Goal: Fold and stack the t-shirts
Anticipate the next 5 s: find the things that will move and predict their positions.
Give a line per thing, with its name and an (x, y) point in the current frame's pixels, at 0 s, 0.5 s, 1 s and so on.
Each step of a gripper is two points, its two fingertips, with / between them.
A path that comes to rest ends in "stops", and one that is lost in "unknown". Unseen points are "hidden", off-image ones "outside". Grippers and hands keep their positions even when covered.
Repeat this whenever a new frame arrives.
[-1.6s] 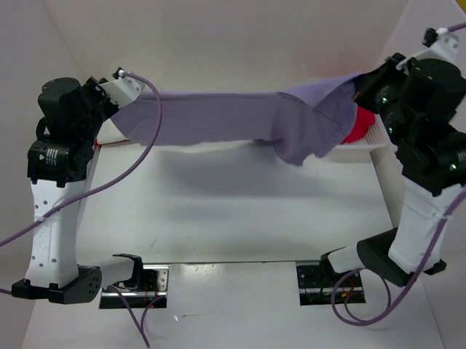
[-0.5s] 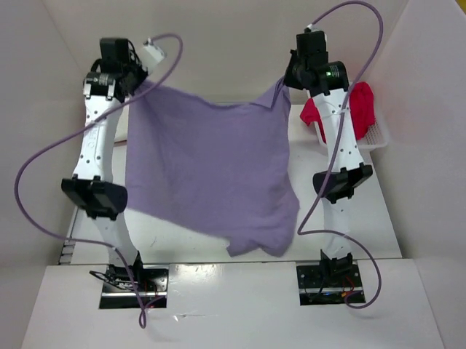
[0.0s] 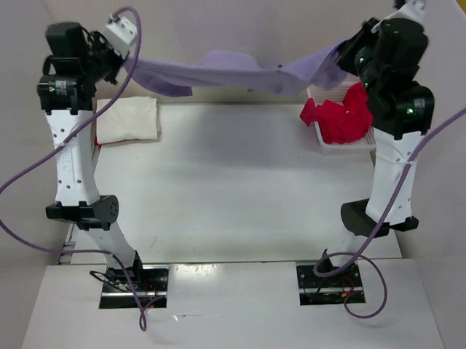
purple t-shirt: (233, 73) (230, 118) (227, 162) (229, 171) (228, 168) (226, 166) (226, 166) (226, 166) (226, 166) (226, 166) (220, 176)
robot's left gripper: (122, 60)/(122, 60) (148, 163)/(148, 163) (137, 207)/(137, 207) (127, 209)/(127, 209) (136, 188)/(136, 188) (137, 194)/(137, 194) (135, 193)/(139, 196) (114, 185)/(126, 192) (130, 200)/(141, 206) (137, 203)/(137, 203) (124, 213)/(124, 213)
robot's right gripper: (338, 46)/(338, 46) (298, 167)/(298, 167) (291, 210)/(291, 210) (299, 221)/(299, 221) (291, 181)/(291, 181) (287, 158)/(287, 158) (281, 159)/(295, 160) (305, 182)/(316, 191) (306, 190)/(315, 201) (308, 204)/(308, 204) (308, 200)/(308, 200)

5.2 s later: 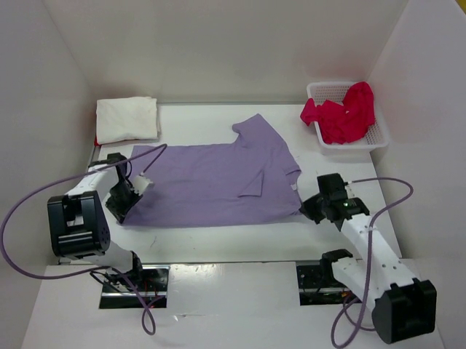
purple t-shirt: (216, 181) (210, 192) (208, 196) stops
robot's left gripper: (122, 221)/(122, 221) (111, 232)/(111, 232) (91, 227)/(108, 243) (161, 140)/(173, 163) (246, 193)/(244, 216) (252, 207)/(251, 217) (252, 211)/(252, 213) (248, 208)/(248, 208) (236, 193)/(236, 193) (211, 175)/(216, 180) (131, 200)/(139, 205)
robot's right gripper: (301, 209)/(301, 209) (293, 229)/(293, 229) (289, 219)/(297, 244) (280, 186)/(296, 205) (291, 191)/(308, 208) (290, 195)/(305, 210) (290, 198)/(305, 213) (289, 200)/(303, 215) (288, 201)/(303, 216) (288, 195)/(304, 211) (271, 226)/(292, 240)

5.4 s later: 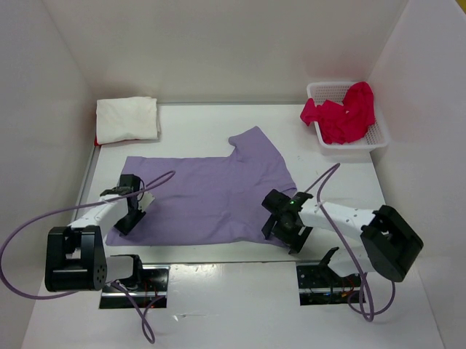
purple t-shirt: (208, 196) (202, 199) (199, 200) (199, 201) (199, 201) (199, 201) (199, 202) (199, 202) (197, 206) (196, 210) (196, 211)
robot's left gripper: (111, 226)/(120, 234) (102, 235)/(102, 235) (89, 227)/(104, 242) (92, 150)/(114, 158) (111, 159)/(130, 162) (110, 160)/(129, 162) (117, 159)/(134, 160) (127, 158)/(127, 158) (117, 166)/(117, 166) (113, 174)/(120, 178) (125, 175)/(133, 180)
robot's right gripper: (268, 238)/(289, 251) (273, 240)/(273, 240) (261, 241)/(284, 255) (234, 133)/(258, 137) (247, 130)/(266, 132) (246, 133)/(246, 133) (237, 138)/(237, 138) (240, 139)/(240, 139) (267, 169)/(267, 169) (266, 189)/(266, 189) (260, 188)/(260, 188)

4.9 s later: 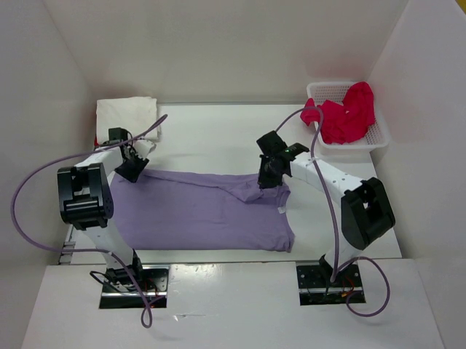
robot's left gripper: (128, 175)/(136, 180) (119, 175)/(126, 180) (118, 179)/(118, 179) (110, 166)/(110, 166) (102, 184)/(102, 184) (101, 203)/(101, 203) (97, 199)/(97, 199) (101, 207)/(101, 207) (100, 206)/(100, 206) (96, 210)/(99, 212) (92, 208)/(97, 211)
robot's right gripper: (261, 187)/(261, 187) (258, 189)/(258, 189) (258, 190)/(258, 190) (261, 186)/(261, 186) (269, 185)/(269, 185) (274, 205)/(274, 205) (274, 214)/(274, 214) (268, 231)/(268, 231) (254, 219)/(265, 221) (236, 211)/(249, 212) (239, 210)/(239, 210)

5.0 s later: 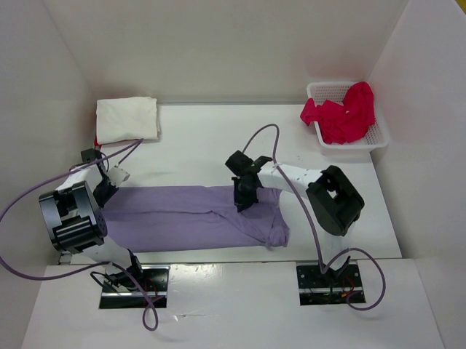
robot's left gripper: (92, 208)/(97, 211) (89, 208)/(94, 212) (64, 182)/(79, 188) (202, 164)/(203, 166) (228, 199)/(230, 202) (226, 196)/(229, 200) (223, 191)/(228, 200) (223, 191)/(226, 196) (220, 191)/(221, 193) (217, 186)/(218, 187) (214, 196)/(215, 197)
robot's right gripper: (239, 210)/(239, 210) (221, 190)/(233, 187) (264, 179)/(268, 180) (272, 196)/(279, 200) (269, 198)/(275, 202) (267, 200)/(275, 205) (266, 200)/(274, 205) (271, 201)/(271, 201) (270, 192)/(275, 194) (271, 193)/(279, 198) (267, 207)/(274, 211)

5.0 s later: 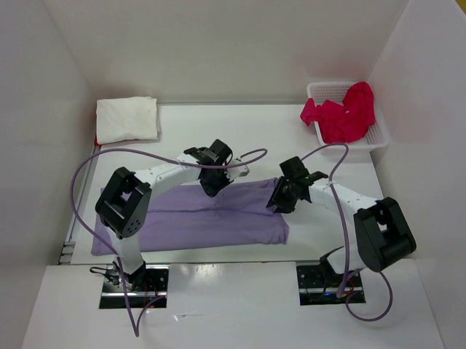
robot's left gripper: (214, 194)/(215, 196) (214, 202)/(215, 203) (210, 205)/(211, 207) (225, 186)/(227, 191) (226, 192)/(230, 199) (230, 196)/(230, 196) (227, 192)/(228, 194) (204, 167)/(212, 178) (112, 178)/(127, 183) (101, 182)/(116, 186) (91, 184)/(106, 188)
robot's right gripper: (267, 206)/(275, 210) (270, 212)/(270, 212) (273, 219)/(277, 222) (275, 216)/(279, 218) (275, 217)/(279, 219) (275, 217)/(279, 219) (273, 221)/(278, 224) (270, 220)/(289, 238) (277, 238)/(290, 253) (277, 238)/(289, 252) (271, 234)/(283, 247)

